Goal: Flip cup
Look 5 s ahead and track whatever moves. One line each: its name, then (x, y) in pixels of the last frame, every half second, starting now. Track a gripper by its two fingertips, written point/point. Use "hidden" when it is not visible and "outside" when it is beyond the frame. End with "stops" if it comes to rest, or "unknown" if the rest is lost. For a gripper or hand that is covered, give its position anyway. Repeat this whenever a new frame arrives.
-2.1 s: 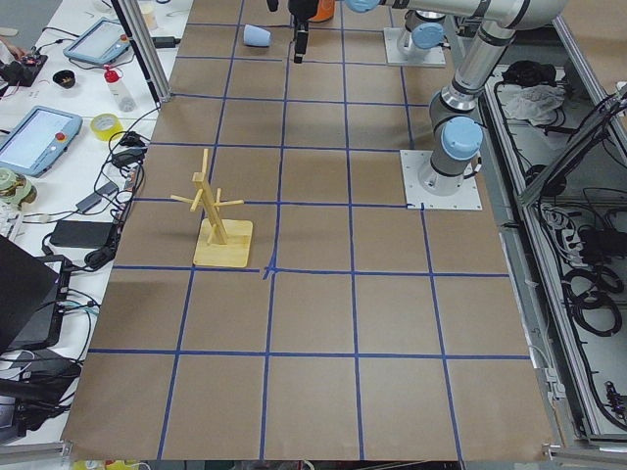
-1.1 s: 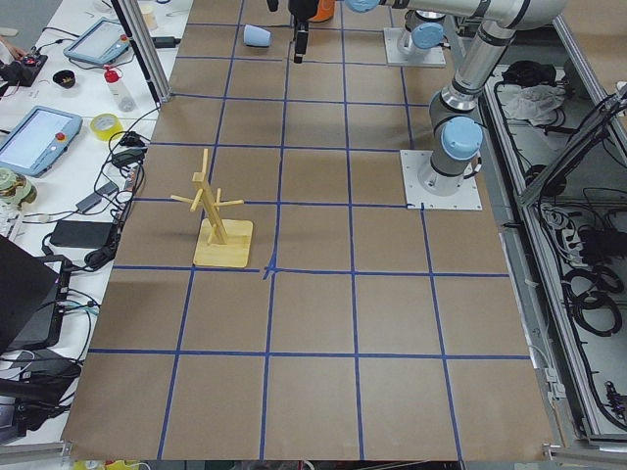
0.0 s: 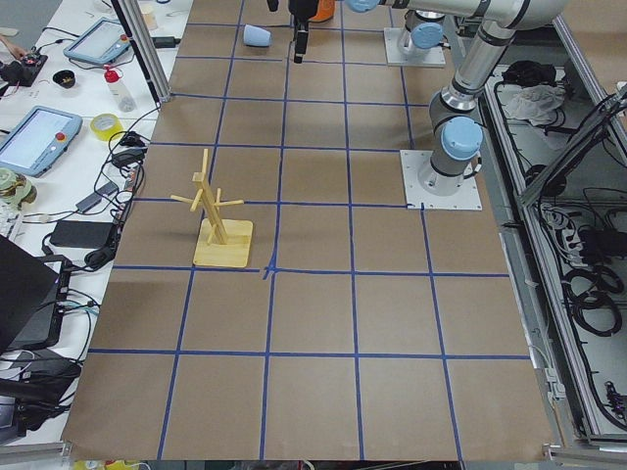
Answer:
light blue cup: (257, 36) (257, 36) (257, 36) (257, 36) (257, 36) (257, 37) (257, 38) (250, 43) (242, 47) (247, 66) (258, 92)
robot's right gripper: outside outside outside (266, 9)/outside (255, 30)/(258, 18) (252, 42)/(255, 30) (252, 45)/(255, 33) (250, 38)/(251, 27) (244, 52)/(236, 40) (257, 84)/(239, 79) (269, 103)/(250, 101)

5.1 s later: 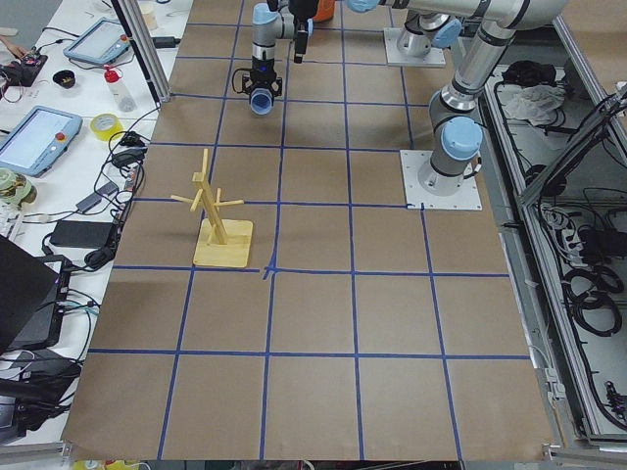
light blue cup: (262, 100) (265, 104) (267, 108) (267, 112) stops
robot's left gripper: (297, 63)/(296, 43) (298, 63)/(296, 43) (298, 63)/(296, 43) (298, 63)/(296, 43) (298, 65)/(297, 46) (299, 72)/(298, 52) (293, 93)/(294, 71) (281, 114)/(282, 90) (275, 117)/(275, 92) (270, 122)/(270, 98) (271, 115)/(269, 90)
robot's right gripper: (271, 105)/(252, 104) (275, 110)/(256, 109) (279, 111)/(257, 110) (277, 98)/(253, 95) (276, 66)/(257, 55) (281, 20)/(272, 6) outside outside stops

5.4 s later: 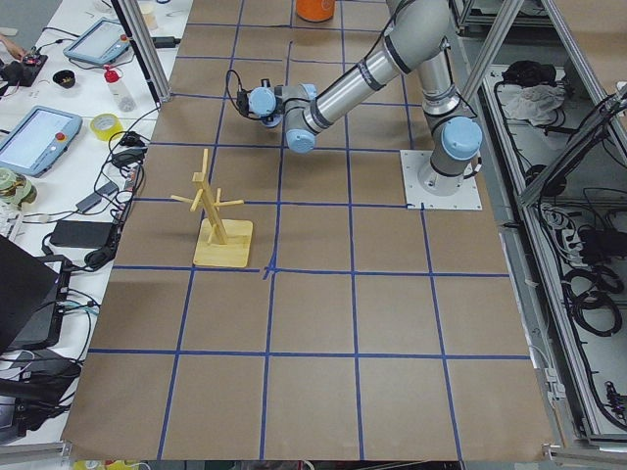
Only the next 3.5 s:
light blue cup: (267, 115) (261, 114) (255, 114) (249, 121) (243, 137) (238, 153) stops
robot's left gripper: (270, 106)/(269, 93) (267, 90)/(267, 88) (256, 87)/(256, 86) (251, 119)/(251, 118) (245, 141)/(245, 139) (244, 147)/(245, 146) (244, 144)/(248, 133) (255, 108)/(261, 93)

